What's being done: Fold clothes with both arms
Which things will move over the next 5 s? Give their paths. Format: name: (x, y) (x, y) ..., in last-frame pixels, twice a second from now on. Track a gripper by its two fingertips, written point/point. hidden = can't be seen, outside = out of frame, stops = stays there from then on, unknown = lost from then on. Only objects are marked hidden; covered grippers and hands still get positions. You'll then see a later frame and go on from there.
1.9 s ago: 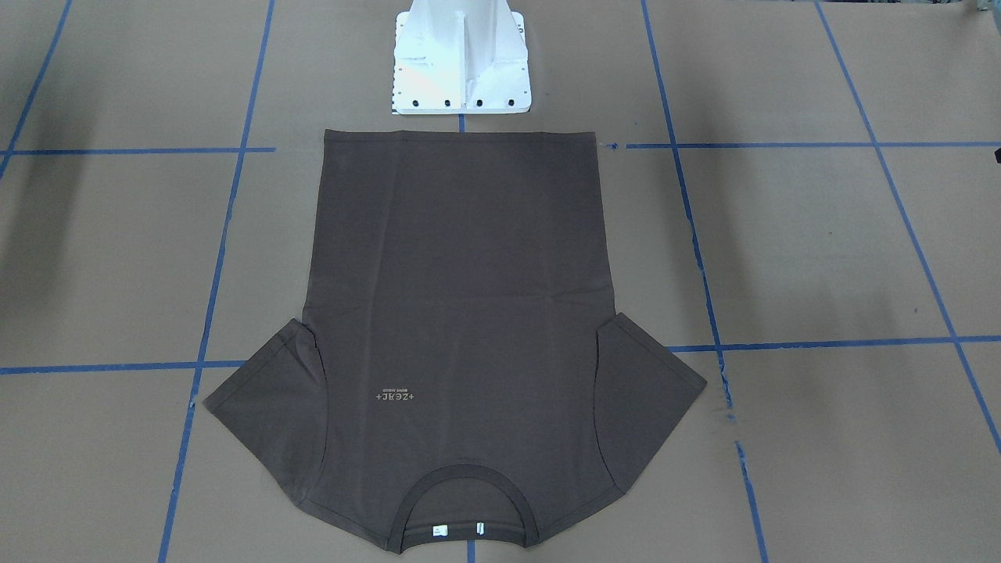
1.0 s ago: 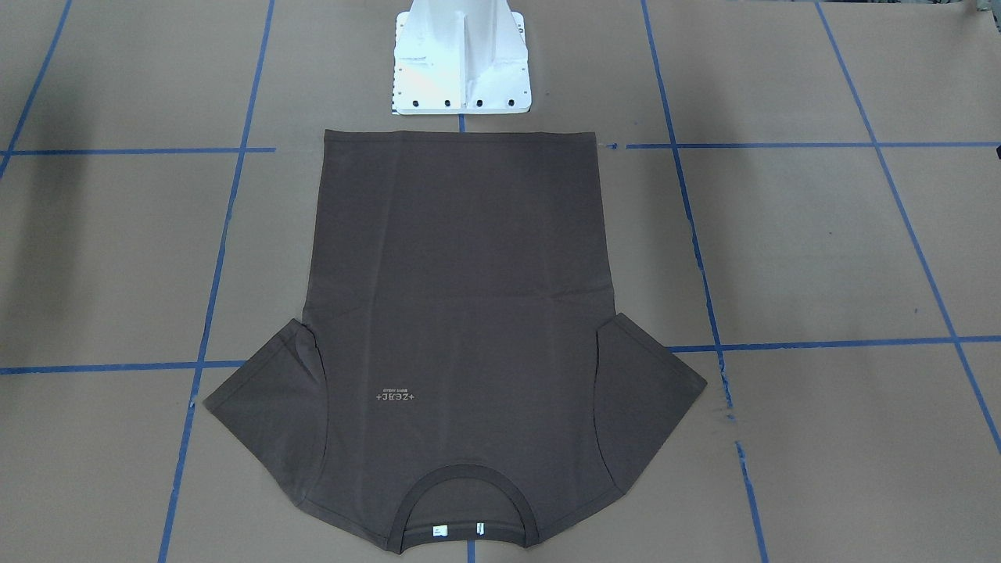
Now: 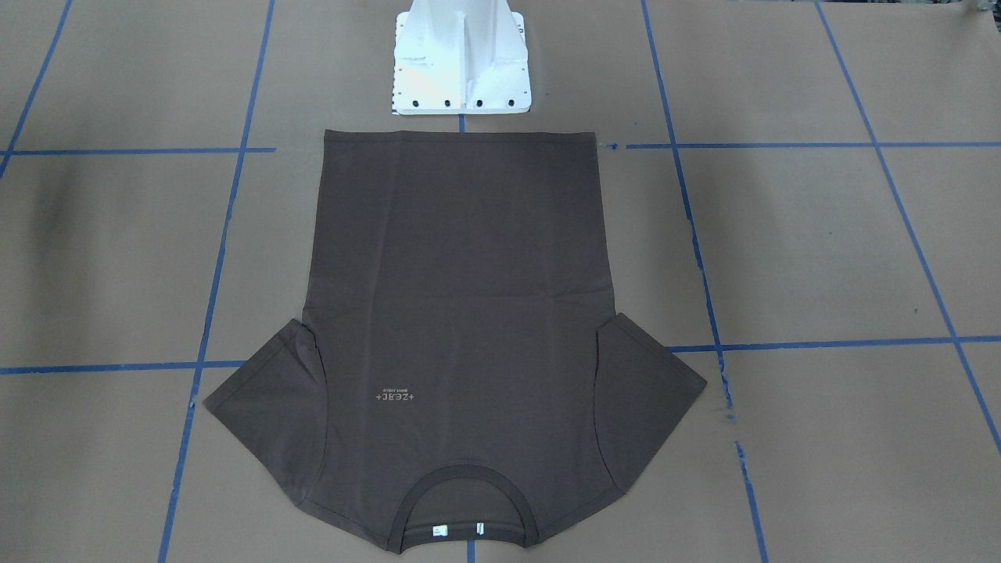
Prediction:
robot's right gripper: outside (77, 360)/(5, 373) (222, 418)/(171, 424) (240, 409)/(202, 413) (239, 407)/(204, 410) (236, 407)/(201, 409) (237, 406)/(202, 408) (223, 410)/(219, 410) (243, 405)/(241, 405) (324, 392)/(322, 392) (350, 389)/(348, 389)

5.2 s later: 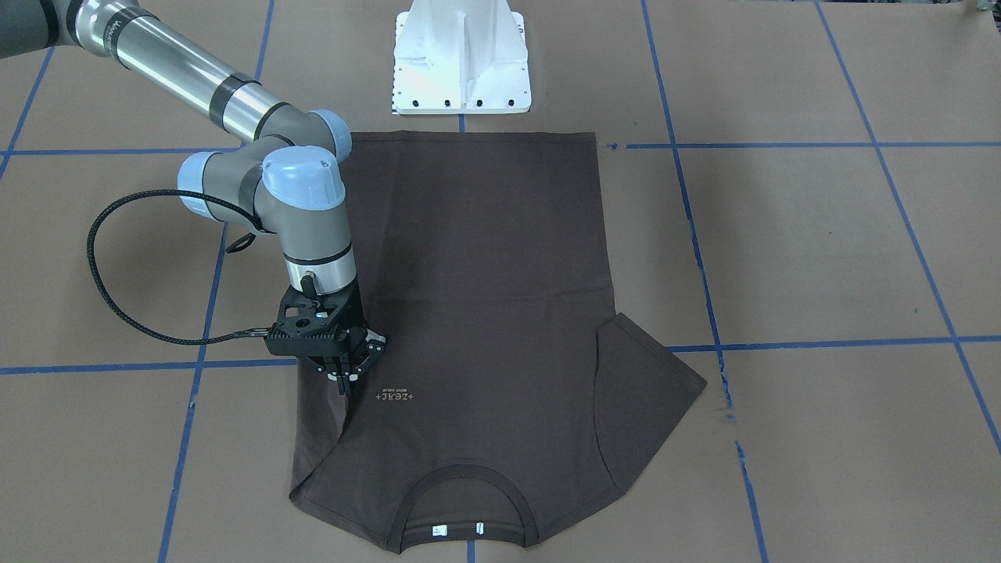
robot's left gripper: outside outside outside (968, 290)/(899, 263) (809, 335)/(776, 330) (726, 380)/(704, 381) (704, 390)/(682, 391) (707, 389)/(685, 390) (710, 389)/(688, 389) (709, 388)/(688, 389) (700, 393)/(695, 393)
robot's right gripper: (350, 391)/(349, 391) (363, 400)/(352, 399) (377, 407)/(320, 405) (269, 395)/(196, 406) (113, 369)/(34, 391) (88, 362)/(8, 384) stops

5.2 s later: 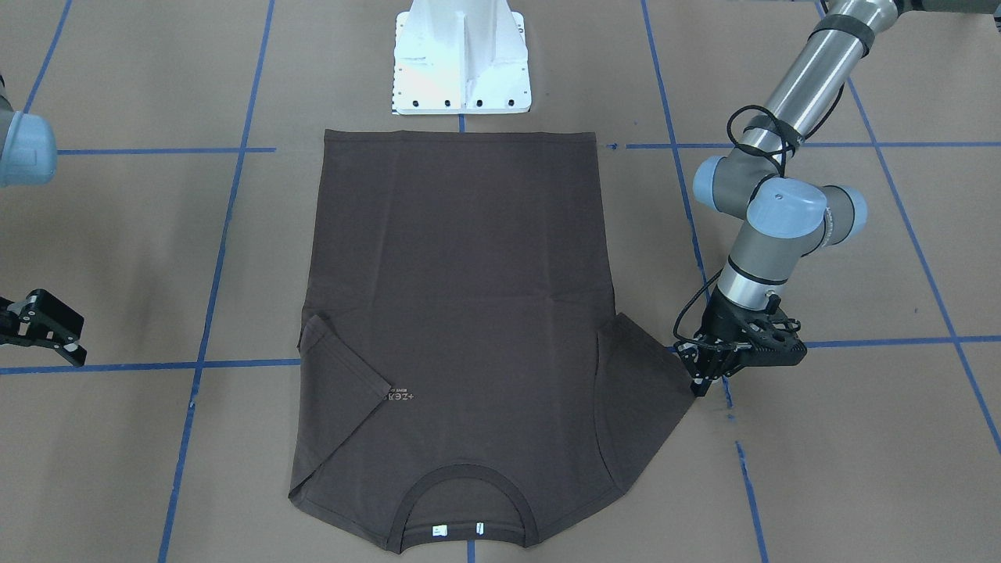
robot's left gripper: (697, 393)/(696, 393) (704, 392)/(692, 391) (716, 391)/(681, 389) (713, 391)/(681, 389) (712, 390)/(681, 388) (701, 390)/(688, 389) (685, 388)/(684, 388) (615, 379)/(614, 379) (578, 379)/(577, 379) (582, 377)/(566, 379) (594, 339)/(539, 340)
robot's right gripper: (81, 362)/(2, 383) (81, 361)/(2, 382) (81, 361)/(2, 382) (80, 362)/(1, 382) (80, 361)/(1, 382) (80, 361)/(1, 382) (80, 361)/(1, 382) (80, 362)/(1, 382) (81, 362)/(2, 382) (82, 361)/(2, 382) (130, 330)/(55, 346)

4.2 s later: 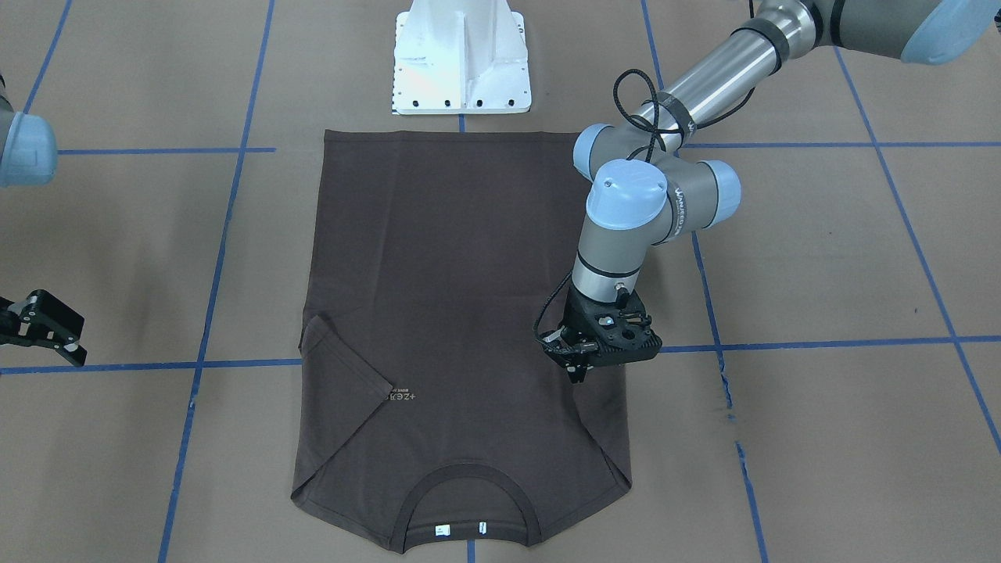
robot's left gripper: (576, 379)/(575, 379) (591, 368)/(552, 371) (584, 297)/(530, 292) (574, 219)/(525, 210) (593, 162)/(550, 157) (581, 135)/(560, 136) (585, 132)/(565, 134) (589, 133)/(569, 135) (592, 134)/(571, 137) (595, 135)/(573, 137) (584, 136)/(580, 136)
robot's right gripper: (81, 362)/(2, 382) (89, 356)/(10, 375) (195, 282)/(129, 293) (289, 184)/(234, 187) (336, 138)/(292, 138) (342, 127)/(300, 127) stops

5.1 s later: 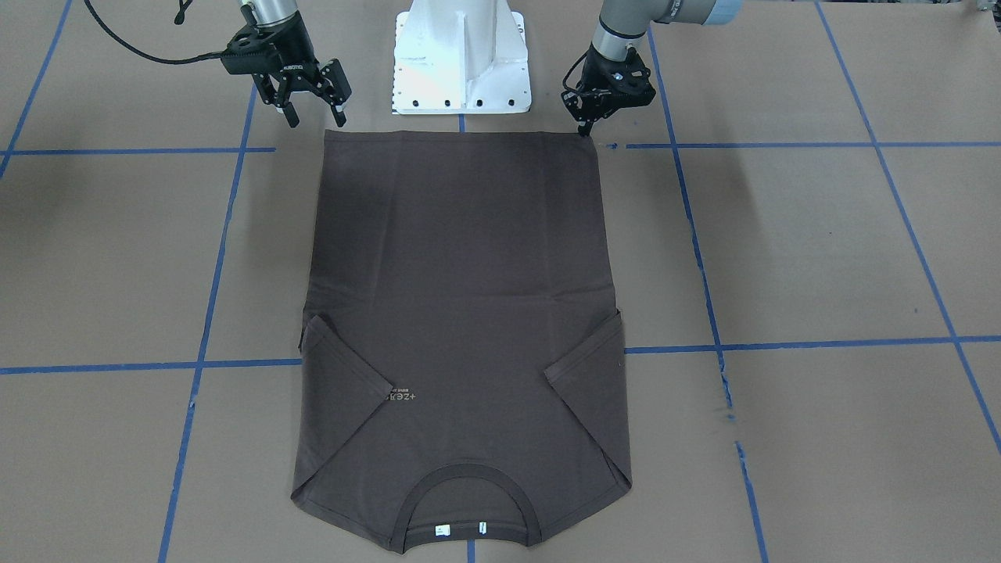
dark brown T-shirt: (461, 339) (461, 339) (461, 339) (461, 339) (461, 339) (461, 335) (460, 263) (461, 268) (463, 276) (464, 292) (465, 307)
robot's left gripper: (583, 136)/(581, 136) (581, 136)/(580, 136) (577, 134)/(576, 134) (575, 133)/(575, 133) (576, 133)/(575, 133) (573, 131)/(573, 131) (569, 43)/(568, 43) (575, 28)/(574, 28) (611, 139)/(610, 139) (623, 236)/(622, 236) (627, 295)/(626, 295)
robot's right gripper: (342, 126)/(299, 127) (346, 123)/(308, 123) (348, 134)/(318, 130) (348, 139)/(319, 135) (342, 139)/(326, 137) (334, 136)/(333, 136) (316, 60)/(315, 60) (306, 35)/(305, 35) (306, 121)/(305, 121) (278, 226)/(276, 225) (299, 321)/(298, 321)

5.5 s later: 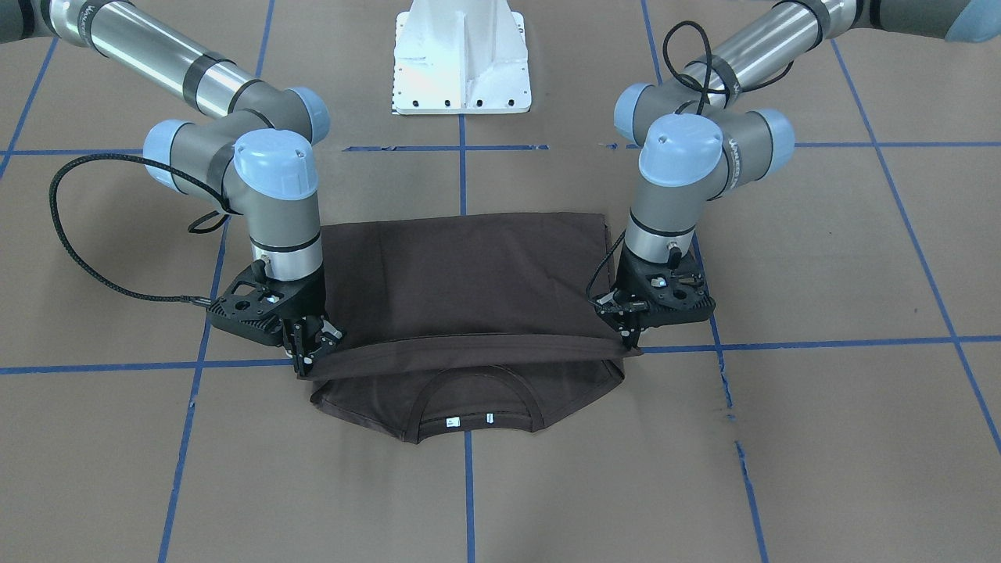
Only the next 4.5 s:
dark brown T-shirt: (466, 322) (466, 322) (466, 322) (466, 322) (466, 322) (466, 322) (466, 322) (495, 335) (528, 359) (561, 398)
robot's left gripper: (630, 343)/(629, 343) (631, 355)/(630, 355) (652, 318)/(611, 316) (655, 235)/(603, 229) (615, 213)/(590, 213) (602, 219)/(585, 219) (587, 224)/(585, 224) (609, 240)/(608, 240) (705, 341)/(704, 341) (720, 471)/(718, 471)
robot's right gripper: (306, 370)/(305, 370) (301, 378)/(300, 378) (323, 374)/(284, 366) (333, 363)/(273, 354) stops

